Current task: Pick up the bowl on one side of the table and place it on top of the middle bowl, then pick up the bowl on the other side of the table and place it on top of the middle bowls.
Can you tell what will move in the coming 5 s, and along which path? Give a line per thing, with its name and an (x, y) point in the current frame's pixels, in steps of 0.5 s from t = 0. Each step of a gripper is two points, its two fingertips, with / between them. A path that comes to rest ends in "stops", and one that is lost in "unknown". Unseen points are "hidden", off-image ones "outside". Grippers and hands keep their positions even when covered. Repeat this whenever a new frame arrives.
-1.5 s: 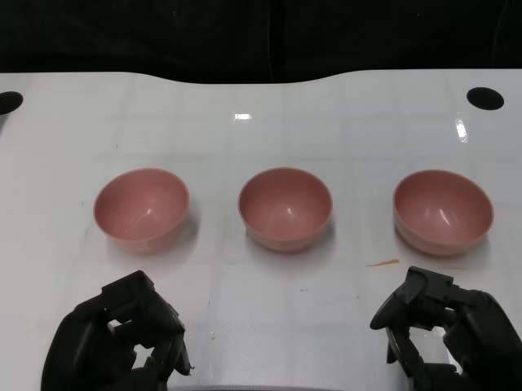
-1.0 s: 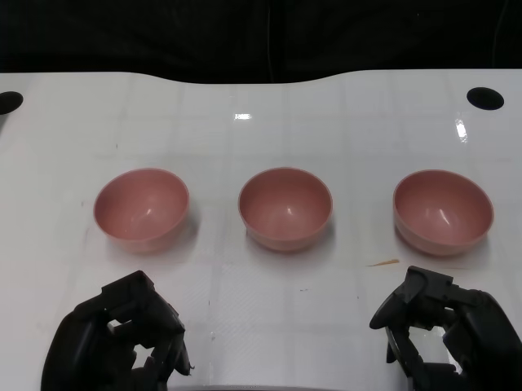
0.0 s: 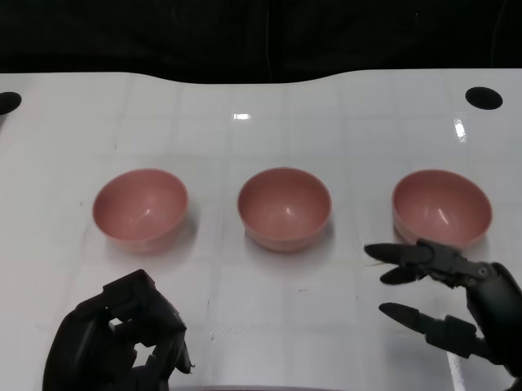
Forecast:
pink bowl: (442, 213) (442, 213) (442, 213) (443, 213) (448, 209) (440, 186) (402, 145) (333, 140) (286, 163) (285, 196) (284, 199)
left gripper: (184, 336)/(184, 328) (184, 335)/(185, 327) (184, 334)/(186, 325) (184, 334)/(186, 326) (185, 337)/(186, 328) (186, 337)/(188, 328) (188, 336)/(190, 327) (189, 336)/(191, 327) (194, 336)/(197, 327) (199, 335)/(202, 327) (198, 333)/(202, 325)
right gripper: (379, 307)/(365, 248) (393, 292)/(377, 224) (406, 276)/(389, 200) (421, 265)/(406, 192) (432, 257)/(420, 205) (419, 234)/(412, 198) (386, 197)/(384, 166) (330, 196)/(323, 163) (289, 217)/(278, 182) (291, 246)/(276, 211) (299, 256)/(275, 204)

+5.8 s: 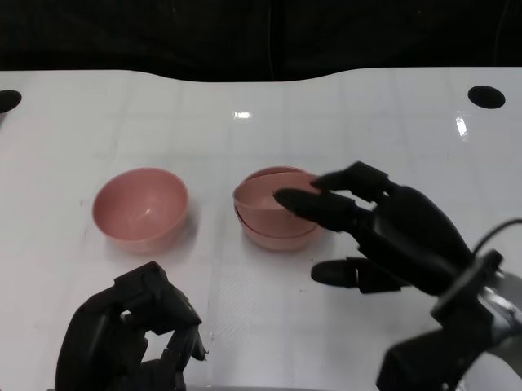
pink bowl: (142, 210) (142, 210) (142, 210) (142, 210) (142, 210) (140, 210) (136, 211) (135, 187) (190, 140) (208, 79) (257, 141)
left gripper: (197, 329)/(201, 321) (180, 301)/(189, 258) (164, 273)/(177, 196) (154, 247)/(172, 158) (150, 252)/(171, 187) (148, 246)/(168, 203) (170, 246)/(172, 218) (167, 230)/(170, 201) (174, 173)/(180, 154) (188, 126)/(196, 113) (226, 163)/(239, 150)
right gripper: (311, 273)/(274, 195) (341, 298)/(309, 252) (371, 324)/(345, 309) (391, 343)/(369, 345) (395, 340)/(374, 342) (393, 337)/(372, 338) (391, 336)/(370, 337) (393, 330)/(372, 332) stops

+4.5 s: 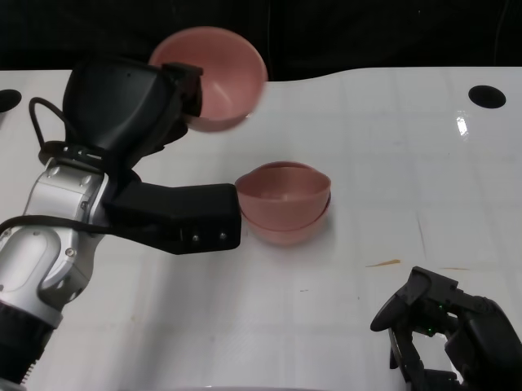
pink bowl: (283, 198) (284, 200) (286, 205) (296, 212) (303, 216) (296, 217) (293, 217) (302, 217) (302, 216) (306, 215) (309, 213)
pink bowl: (208, 79) (257, 141) (287, 189) (298, 206) (305, 213) (297, 214) (293, 215) (304, 214) (305, 214) (310, 211) (315, 208)
pink bowl: (285, 204) (284, 206) (286, 209) (294, 216) (299, 220) (295, 220) (293, 221) (299, 221) stops
left gripper: (188, 126)/(196, 113) (226, 163)/(239, 150) (250, 206)/(260, 196) (253, 226)/(270, 200) (252, 229)/(280, 181) (240, 235)/(269, 182) (230, 241)/(260, 183) (225, 245)/(255, 186) (231, 238)/(263, 174) (238, 242)/(270, 183) (245, 247)/(278, 192)

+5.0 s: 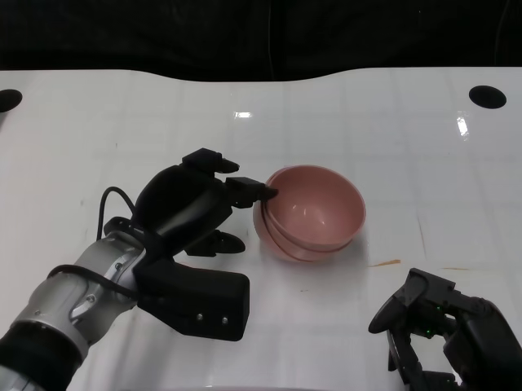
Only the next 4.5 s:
pink bowl: (309, 213) (299, 218) (288, 223) (284, 223) (284, 221) (294, 219) (297, 219) (290, 219) (291, 219) (295, 219)
pink bowl: (315, 208) (301, 215) (287, 223) (281, 222) (281, 218) (293, 217) (298, 216) (289, 217) (290, 217) (296, 217)
pink bowl: (302, 218) (296, 220) (290, 223) (288, 223) (287, 223) (294, 222) (296, 222) (291, 222) (293, 222) (296, 222)
left gripper: (245, 247)/(278, 192) (240, 245)/(273, 189) (235, 242)/(268, 186) (231, 244)/(263, 184) (232, 239)/(265, 176) (233, 235)/(266, 172) (233, 229)/(263, 161) (222, 229)/(245, 162) (199, 255)/(218, 221) (184, 282)/(206, 280)

